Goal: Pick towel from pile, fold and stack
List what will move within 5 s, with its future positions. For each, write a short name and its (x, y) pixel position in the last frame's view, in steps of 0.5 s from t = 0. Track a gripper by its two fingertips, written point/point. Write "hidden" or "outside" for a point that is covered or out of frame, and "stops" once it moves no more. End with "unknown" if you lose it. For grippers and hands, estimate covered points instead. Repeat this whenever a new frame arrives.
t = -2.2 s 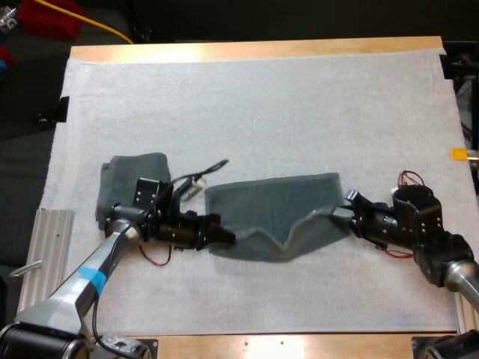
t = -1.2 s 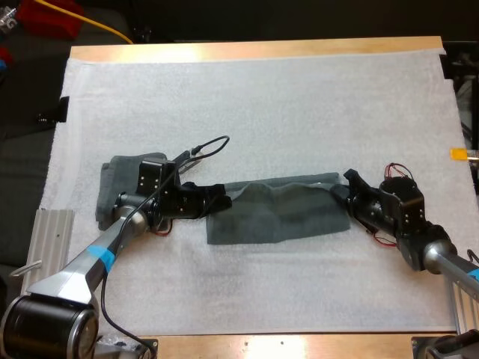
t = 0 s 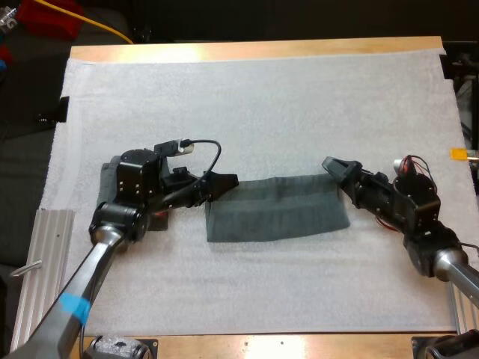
robot's left gripper: (222, 180)/(239, 172) (213, 199)/(231, 195) (200, 225)/(220, 224) (196, 233)/(216, 235) (199, 235)/(218, 237) (199, 236)/(218, 238) (200, 236)/(219, 238) (199, 240)/(218, 241) stops
robot's right gripper: (327, 166)/(346, 173) (335, 190)/(358, 194) (345, 209)/(372, 211) (354, 217)/(383, 217) (356, 214)/(387, 213) (374, 197)/(406, 197) (386, 197)/(414, 200) (370, 201)/(392, 206) (345, 202)/(368, 206) (330, 206)/(354, 209) (327, 207)/(343, 212)

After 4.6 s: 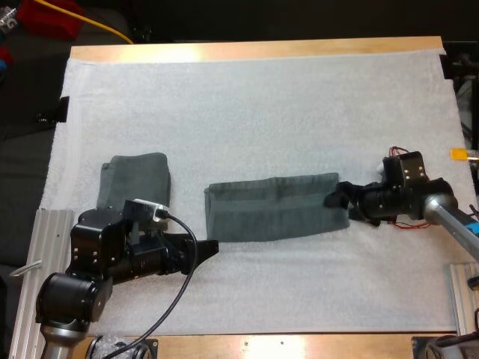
dark grey towel: (276, 209) (276, 209) (290, 212) (333, 214) (340, 213) (326, 213) (316, 215) stops
robot's right gripper: (328, 205)/(352, 210) (329, 209)/(342, 213) (351, 214)/(352, 214) (405, 210)/(406, 210) (384, 205)/(385, 205) (326, 212)/(326, 212) (306, 218)/(307, 218) (296, 218)/(309, 216) (274, 227)/(299, 222) (269, 227)/(294, 220) (293, 203)/(323, 193)

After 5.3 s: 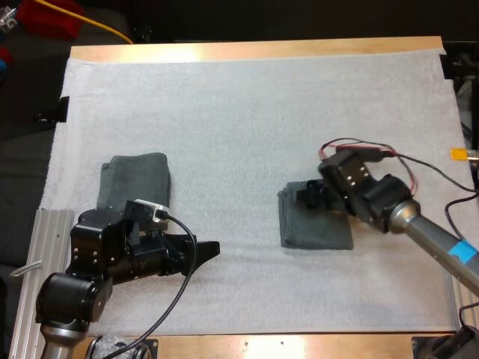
robot's left gripper: (198, 241)/(217, 242) (198, 241)/(217, 242) (198, 241)/(217, 242) (198, 241)/(217, 242) (198, 240)/(218, 241) (204, 238)/(223, 239) (226, 232)/(247, 233) (258, 224)/(279, 218) (266, 224)/(287, 212) (280, 226)/(304, 215) (294, 228)/(320, 218)
robot's right gripper: (311, 193)/(343, 185) (308, 199)/(337, 191) (306, 204)/(334, 196) (311, 200)/(340, 190) (328, 199)/(360, 188) (335, 213)/(366, 200) (335, 221)/(364, 205) stops

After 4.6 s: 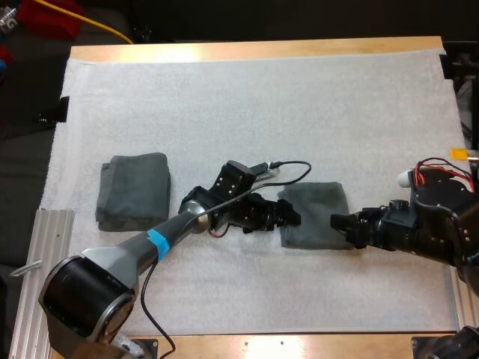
dark grey towel: (316, 216) (316, 216) (290, 212) (256, 206) (196, 187) (151, 177) (136, 175) (134, 181) (131, 187) stops
robot's left gripper: (282, 226)/(307, 215) (297, 228)/(323, 218) (307, 228)/(309, 227) (261, 221)/(262, 221) (201, 182)/(202, 182) (161, 172)/(163, 172) (126, 170)/(127, 170) (118, 180)/(119, 180) (84, 176)/(121, 177) (101, 153)/(137, 147) (129, 165)/(159, 156)

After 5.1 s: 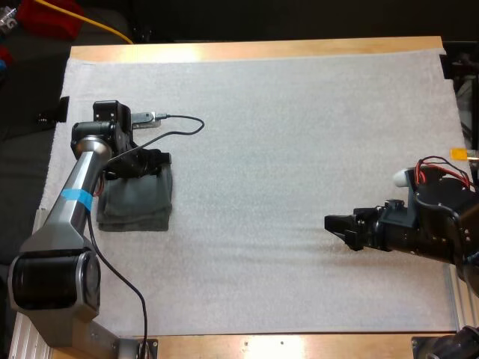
robot's left gripper: (130, 167)/(160, 158) (124, 161)/(156, 153) (124, 189)/(156, 182) (121, 182)/(153, 175) (102, 150)/(139, 143) (91, 155)/(131, 149) (109, 162)/(149, 161) (100, 172)/(144, 175) (80, 240)/(126, 246) (68, 307)/(116, 317) (76, 319)/(121, 328)
robot's right gripper: (329, 223)/(355, 205) (329, 223)/(355, 205) (329, 223)/(355, 205) (329, 223)/(355, 205) (333, 208)/(363, 191) (368, 182)/(405, 170) (431, 170)/(473, 165) (456, 202)/outside (463, 252)/outside (464, 297)/outside (462, 300)/outside

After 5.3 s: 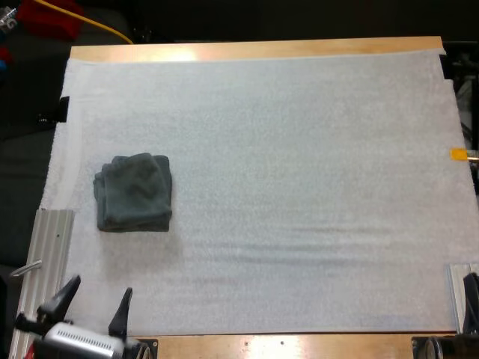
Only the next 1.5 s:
robot's left gripper: (78, 288)/(124, 298) (106, 263)/(146, 271) (109, 260)/(149, 268) (109, 260)/(149, 267)
robot's right gripper: (468, 280)/outside (448, 254)/outside (438, 253)/outside (437, 253)/outside

